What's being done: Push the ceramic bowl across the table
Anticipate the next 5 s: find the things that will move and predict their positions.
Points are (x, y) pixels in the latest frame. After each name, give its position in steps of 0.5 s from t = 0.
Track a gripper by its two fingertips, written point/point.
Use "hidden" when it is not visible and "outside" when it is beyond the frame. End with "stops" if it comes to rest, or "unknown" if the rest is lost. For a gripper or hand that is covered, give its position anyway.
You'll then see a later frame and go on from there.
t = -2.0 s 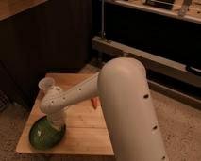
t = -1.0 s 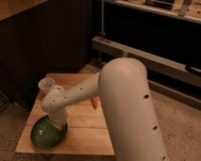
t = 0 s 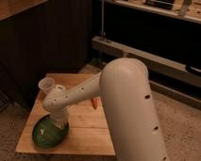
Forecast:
green ceramic bowl: (51, 131) (51, 131) (52, 130) (53, 130) (54, 130) (55, 129) (56, 129) (57, 128) (58, 128) (60, 127) (61, 126)
robot's right gripper: (60, 128)/(62, 125) (61, 128)/(63, 125) (62, 128)/(64, 125) (62, 128)/(65, 125) (63, 128)/(65, 125) (64, 127)/(66, 125) (65, 127)/(67, 125) (67, 127)/(69, 124) (68, 127)/(70, 124) (70, 127)/(72, 124) (71, 127)/(73, 124)

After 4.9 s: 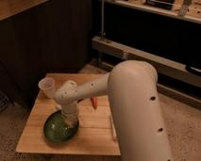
green ceramic bowl: (61, 126) (61, 126) (62, 126) (62, 126) (62, 126) (62, 126) (62, 126) (63, 127) (64, 127) (65, 127) (68, 127)
robot's right gripper: (71, 127)/(73, 124) (71, 127)/(73, 125) (71, 127)/(73, 125) (71, 128)/(73, 125) (70, 129)/(72, 126) (72, 129)/(74, 127) (70, 131)/(72, 128) (72, 131)/(74, 128) (72, 133)/(74, 130) (73, 134)/(75, 131) (74, 135)/(76, 132)

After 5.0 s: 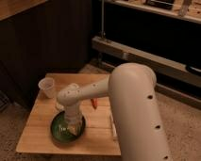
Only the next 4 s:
green ceramic bowl: (68, 127) (71, 127) (75, 127) (76, 127) (77, 127) (78, 127) (79, 127) (80, 127) (81, 126)
robot's right gripper: (74, 135)/(76, 132) (76, 136)/(78, 134) (78, 138)/(80, 135) (79, 137)/(81, 134) (81, 137)/(83, 134) (83, 136)/(85, 133) (86, 135)/(87, 132) (87, 134)/(88, 131) (89, 132)/(91, 129)

